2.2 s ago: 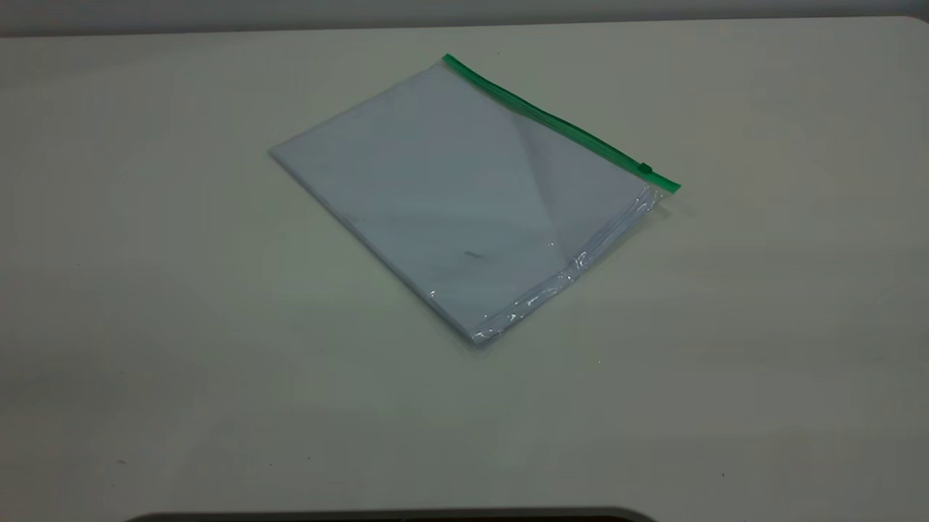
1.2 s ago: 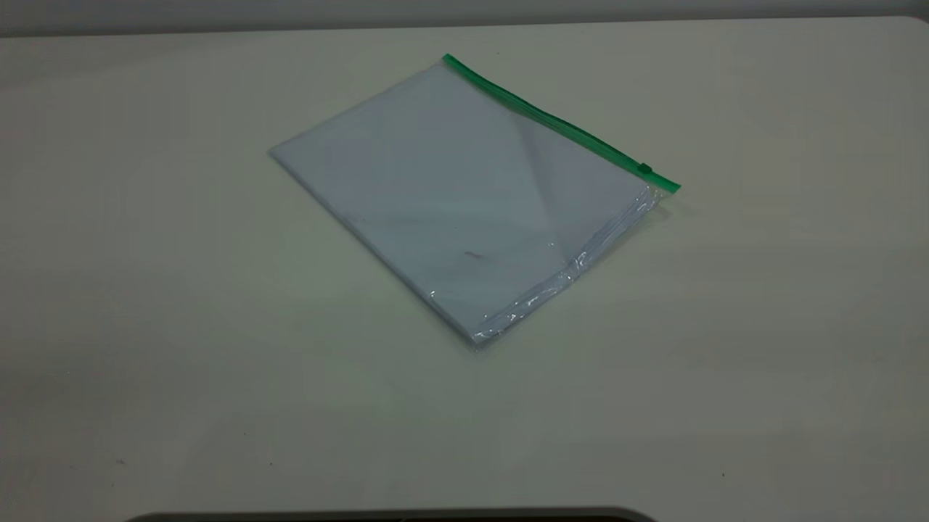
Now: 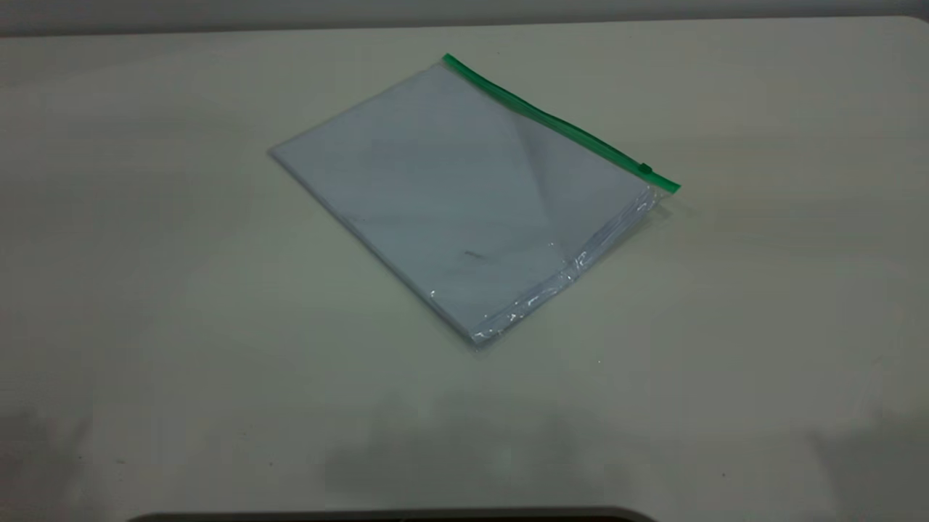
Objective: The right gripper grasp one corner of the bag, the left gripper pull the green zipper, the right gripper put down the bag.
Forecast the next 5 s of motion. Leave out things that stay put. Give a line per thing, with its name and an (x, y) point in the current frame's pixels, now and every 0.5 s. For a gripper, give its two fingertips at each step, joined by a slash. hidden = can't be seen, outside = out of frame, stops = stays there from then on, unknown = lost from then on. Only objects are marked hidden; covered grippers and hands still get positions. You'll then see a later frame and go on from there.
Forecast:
clear document bag with green zipper: (469, 194) (469, 194) (469, 194) (469, 194) (469, 193) (473, 174) (477, 154) (461, 167) (443, 182) (427, 196) (428, 194)
robot's left gripper: outside outside outside outside outside outside outside outside outside (544, 31)/(565, 52) (555, 30)/(566, 40)
robot's right gripper: outside (797, 112)/(853, 128) (685, 157)/(718, 181) (658, 188)/(683, 208) (611, 185)/(635, 204) (614, 188)/(619, 193) (612, 107)/(613, 108) (548, 119)/(549, 119) (549, 106)/(550, 106) (548, 93)/(549, 93) (549, 94)/(550, 94)

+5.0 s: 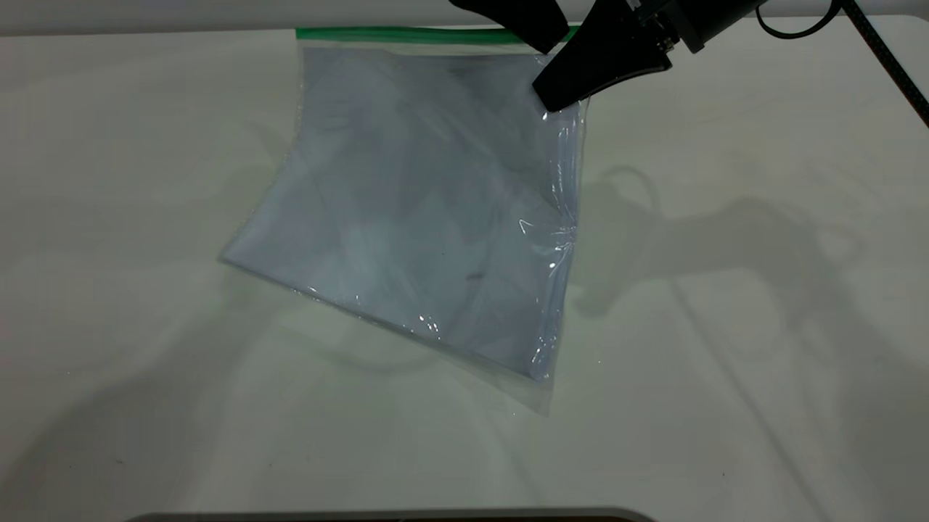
clear document bag with green zipper: (428, 194) (430, 193) (470, 193) (481, 188) (492, 182) (503, 177) (503, 178) (502, 178) (502, 177) stops
robot's left gripper: (556, 30)/(566, 39) (560, 40)/(565, 44) (562, 37)/(567, 42) (492, 41)/(497, 46) (467, 84)/(471, 89) outside/(508, 9) outside/(562, 19) (553, 15)/(571, 35) (561, 21)/(564, 24) (558, 28)/(561, 32) (538, 24)/(541, 27)
robot's right gripper: (549, 94)/(550, 94) (556, 92)/(557, 92) (589, 77)/(590, 77) (608, 57)/(610, 57) (616, 51)/(618, 50) (614, 50)/(615, 49) (612, 50)/(613, 49) (605, 52)/(606, 52) (605, 51)/(606, 50) (610, 44)/(612, 44) (605, 33)/(606, 33)

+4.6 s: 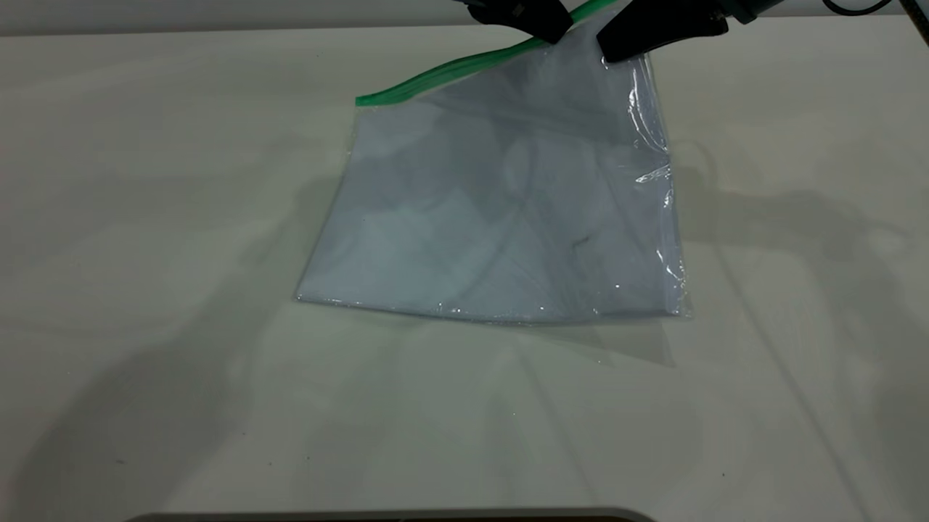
clear document bag with green zipper: (508, 177) (507, 170) (536, 175) (536, 171) (534, 167) (534, 165) (537, 168) (543, 180) (550, 196) stops
robot's left gripper: (557, 27)/(560, 31) (533, 27)/(536, 31) (522, 51)/(525, 56) (485, 67)/(488, 72) (426, 92)/(430, 97) (332, 85)/(338, 90) (335, 93)/(341, 99) (345, 53)/(353, 59) outside outside outside
robot's right gripper: (610, 44)/(611, 43) (604, 31)/(605, 31) (619, 27)/(621, 26) (620, 20)/(621, 20) (618, 16)/(620, 16) (619, 4)/(621, 4) (620, 4)/(622, 4) (645, 48)/(647, 47) (702, 31)/(746, 18) outside outside

